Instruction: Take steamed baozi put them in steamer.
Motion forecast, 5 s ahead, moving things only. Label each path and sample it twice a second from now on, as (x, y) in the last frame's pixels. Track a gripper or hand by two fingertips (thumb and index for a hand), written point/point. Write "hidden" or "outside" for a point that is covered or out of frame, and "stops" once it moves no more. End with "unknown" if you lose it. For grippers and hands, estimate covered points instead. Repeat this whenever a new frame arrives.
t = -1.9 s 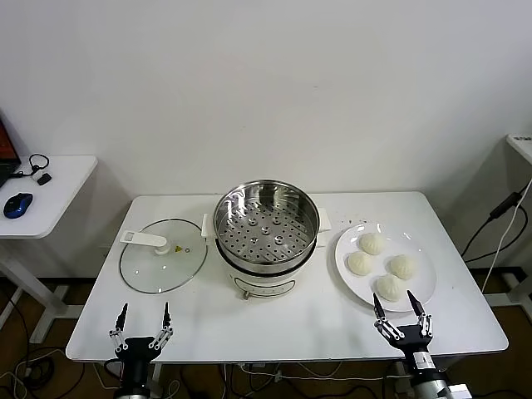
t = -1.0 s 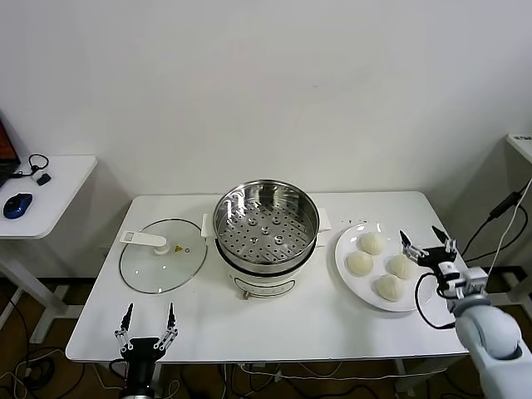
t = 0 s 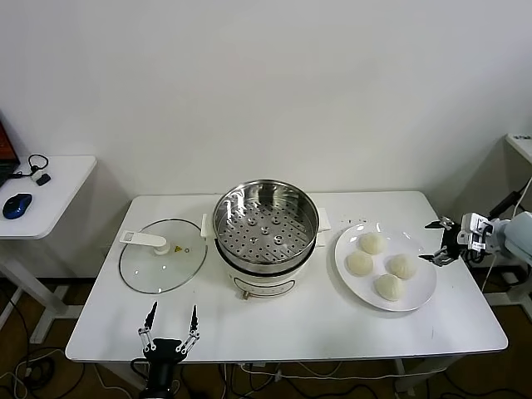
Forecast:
white baozi: (372, 243) (372, 243) (372, 243) (372, 243) (372, 243) (372, 243) (372, 242) (364, 226) (350, 199) (320, 175) (276, 195)
robot's left gripper: (157, 302)/(195, 305) (158, 304)/(196, 308) (160, 309)/(197, 314) (155, 310)/(192, 316) (155, 311)/(192, 317) (155, 310)/(191, 316) (154, 310)/(191, 316) (152, 310)/(189, 316) (155, 309)/(191, 315) (156, 308)/(193, 315) (154, 305)/(191, 311)
robot's right gripper: (426, 228)/(420, 257) (408, 225)/(409, 254) (388, 222)/(393, 249) (373, 222)/(379, 247) (372, 227)/(379, 251) (369, 227)/(375, 251) (370, 233)/(375, 252) (370, 221)/(376, 240) (347, 185)/(359, 205) (297, 165)/(318, 181) (260, 190)/(284, 200)

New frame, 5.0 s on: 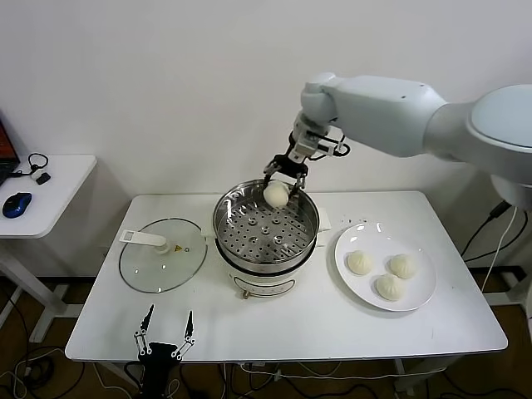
white baozi: (276, 195) (269, 199) (268, 202) (266, 206) stops
human hand: outside outside outside outside (1, 218)/(11, 214) (1, 210)/(12, 203) (1, 203)/(13, 194) (1, 203)/(13, 192) (0, 217)/(10, 208) outside outside
robot's right gripper: (260, 190)/(284, 200) (255, 192)/(278, 202) (250, 197)/(272, 207) (247, 194)/(273, 207) (265, 178)/(292, 193) (303, 175)/(328, 197) (350, 191)/(359, 218) (357, 222)/(363, 248) (362, 243)/(369, 268) (357, 245)/(362, 270) (358, 246)/(364, 271)

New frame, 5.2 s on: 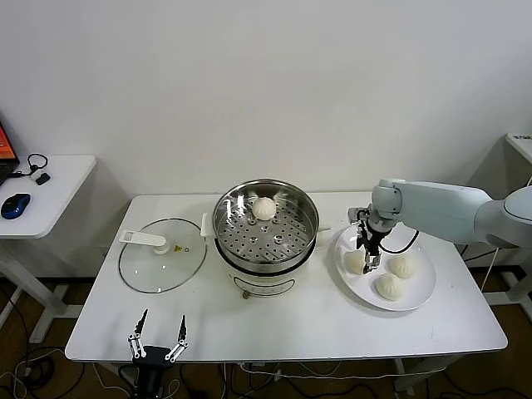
white baozi: (360, 263) (359, 246) (357, 229) (342, 193) (286, 184) (252, 209) (248, 217) (244, 225) (240, 229) stops
robot's right gripper: (358, 247)/(363, 271) (359, 249)/(363, 267) (358, 223)/(363, 241) (335, 177)/(341, 197) (278, 173)/(283, 194) (248, 197)/(252, 220) (240, 208)/(244, 230) (241, 210)/(244, 233) (242, 205)/(245, 232) (282, 192)/(287, 219) (342, 201)/(352, 228)

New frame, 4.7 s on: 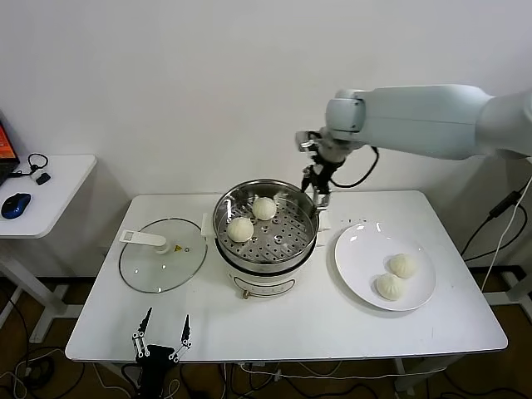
white baozi: (390, 287) (390, 287) (390, 287) (390, 287) (390, 287) (390, 287) (390, 286) (385, 267) (376, 239) (335, 199) (291, 214)
robot's right gripper: (308, 190)/(315, 216) (357, 213)/(369, 240) (381, 240)/(394, 267) (389, 261)/(402, 288) (386, 271)/(399, 298) (385, 271)/(396, 298) (386, 273)/(394, 294) (387, 266)/(395, 285) (370, 225)/(381, 243) (325, 187)/(344, 203) (280, 205)/(302, 212)

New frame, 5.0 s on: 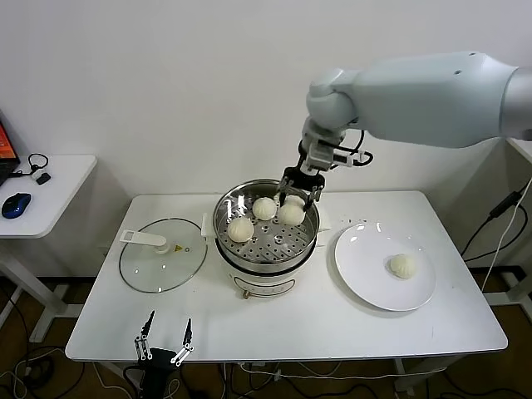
white baozi: (291, 214) (276, 239) (267, 249) stops
robot's right gripper: (280, 205)/(302, 212) (263, 235)/(285, 238) (253, 247)/(274, 250) (250, 249)/(275, 251) (259, 235)/(293, 241) (318, 210)/(346, 229) (372, 214)/(395, 238) (397, 227)/(416, 252) (398, 241)/(414, 266) (400, 246)/(414, 271) (399, 252)/(412, 277)

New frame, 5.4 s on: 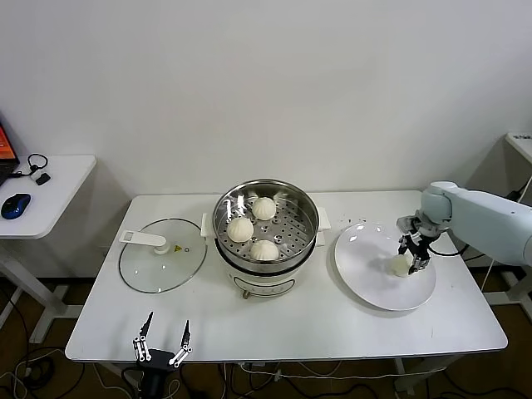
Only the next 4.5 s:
white baozi: (403, 264) (397, 249) (368, 213) (329, 197) (314, 208) (299, 219) (293, 224) stops
robot's left gripper: (153, 312)/(188, 320) (155, 311)/(190, 319) (155, 309)/(190, 317) (156, 309)/(191, 317) (153, 308)/(189, 316) (152, 308)/(188, 315) (152, 308)/(188, 315) (152, 307)/(188, 315) (151, 305)/(187, 313) (149, 302)/(186, 309)
robot's right gripper: (400, 256)/(410, 273) (396, 241)/(405, 259) (370, 201)/(377, 220) (330, 185)/(336, 204) (296, 200)/(300, 218) (292, 212)/(296, 230) (291, 205)/(298, 230) (293, 186)/(296, 213) (296, 146)/(286, 174) (313, 145)/(288, 169)

